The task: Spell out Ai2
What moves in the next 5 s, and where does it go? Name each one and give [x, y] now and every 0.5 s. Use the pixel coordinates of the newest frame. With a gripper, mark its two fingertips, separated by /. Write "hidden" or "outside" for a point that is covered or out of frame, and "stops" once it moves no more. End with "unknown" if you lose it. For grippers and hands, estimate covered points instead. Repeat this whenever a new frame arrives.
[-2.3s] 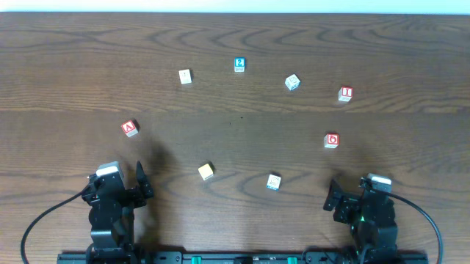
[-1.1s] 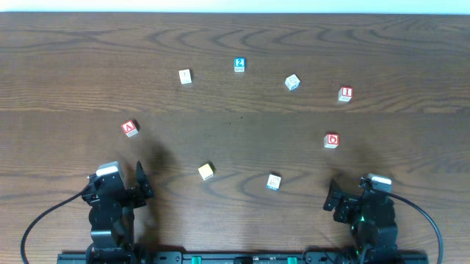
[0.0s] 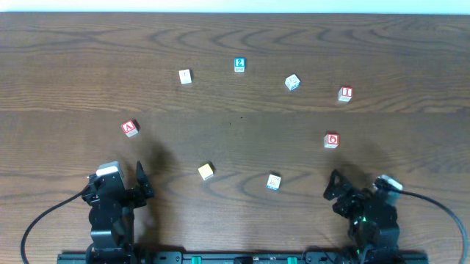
right gripper: [335, 170]/[366, 188] [338, 155]/[365, 171] [325, 125]/[355, 134] [323, 102]/[355, 107] [330, 93]/[361, 99] [330, 93]/[357, 98] [334, 95]/[354, 98] [339, 95]/[351, 97] [339, 95]/[351, 97] [339, 94]/[351, 96] [306, 70]/[318, 71]

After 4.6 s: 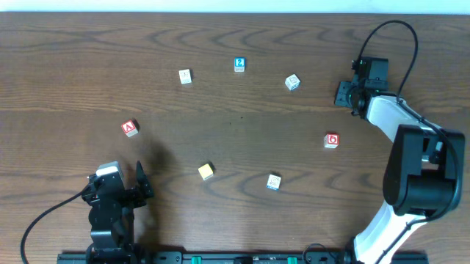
right gripper: [339, 94]/[351, 96] [297, 65]/[310, 65] [251, 94]/[264, 93] [232, 112]/[244, 110] [232, 114]/[245, 113] [233, 118]/[246, 117] [234, 119]/[247, 118] [234, 119]/[247, 118] [234, 119]/[247, 118] [234, 119]/[248, 118] [233, 114]/[248, 113]

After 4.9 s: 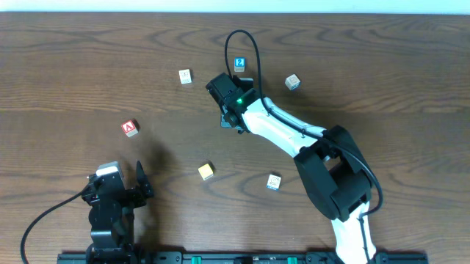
right gripper: [234, 119]/[248, 118] [232, 94]/[247, 94] [233, 54]/[256, 54] [230, 62]/[254, 61] [227, 68]/[253, 67] [229, 68]/[250, 67] [231, 68]/[249, 67] stops

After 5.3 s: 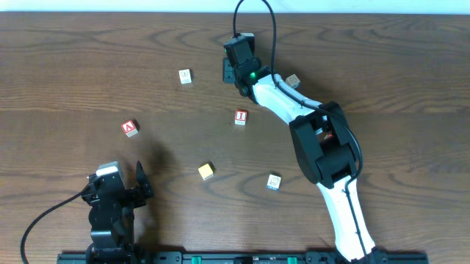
right gripper: [231, 68]/[246, 67] [233, 69]/[245, 68] [233, 69]/[245, 68] [234, 71]/[247, 70] [247, 65]/[260, 65] [250, 103]/[264, 103] [252, 122]/[264, 123] [251, 121]/[263, 122] stops

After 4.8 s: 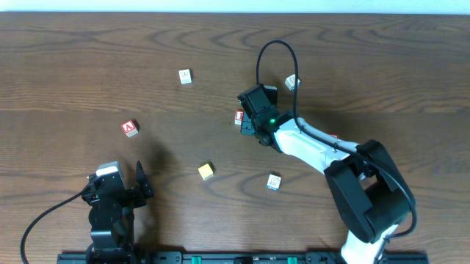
right gripper: [250, 119]/[261, 120] [250, 119]/[261, 120] [249, 119]/[262, 120] [247, 112]/[262, 114] [264, 107]/[276, 109] [261, 115]/[267, 117] [259, 116]/[265, 117] [258, 116]/[263, 117] [272, 109]/[279, 110] [303, 118]/[321, 121] [330, 152]/[363, 157]

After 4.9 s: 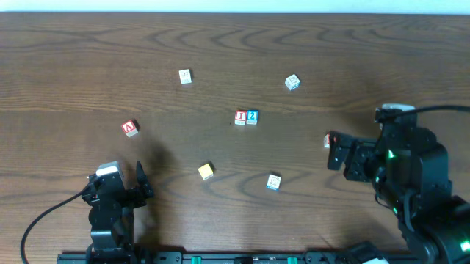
left gripper: [104, 167]/[139, 162] [113, 164]/[148, 159] [128, 156]/[163, 154] [104, 141]/[138, 130] [109, 136]/[141, 125] [115, 131]/[145, 120] [120, 127]/[147, 117] [121, 129]/[145, 120] [123, 131]/[143, 123] [124, 132]/[140, 125] [125, 131]/[137, 126]

